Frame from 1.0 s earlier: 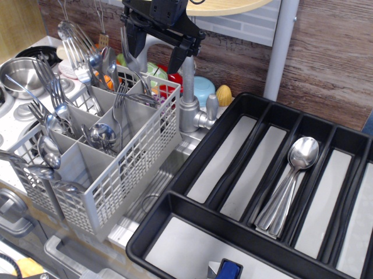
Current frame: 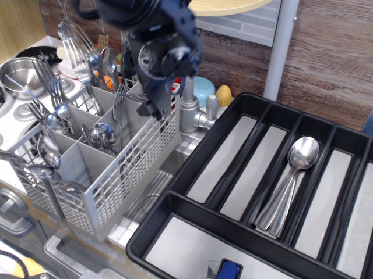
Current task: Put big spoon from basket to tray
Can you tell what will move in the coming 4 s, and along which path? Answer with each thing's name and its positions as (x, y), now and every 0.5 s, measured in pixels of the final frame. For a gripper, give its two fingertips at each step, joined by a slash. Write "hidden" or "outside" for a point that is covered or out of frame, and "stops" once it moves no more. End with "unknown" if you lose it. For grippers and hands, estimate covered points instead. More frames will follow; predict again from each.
big silver spoon: (148, 105) (148, 105) (148, 107) (147, 100) (143, 78) (204, 66) (255, 74) (267, 129) (277, 164)
black robot gripper: (128, 84)/(144, 112) (129, 92)/(140, 112) (128, 99)/(133, 108) (129, 82)/(133, 88) (131, 45)/(134, 50) (189, 25)/(193, 30) (238, 32)/(242, 37) (253, 87)/(258, 92) (270, 126)/(275, 132)

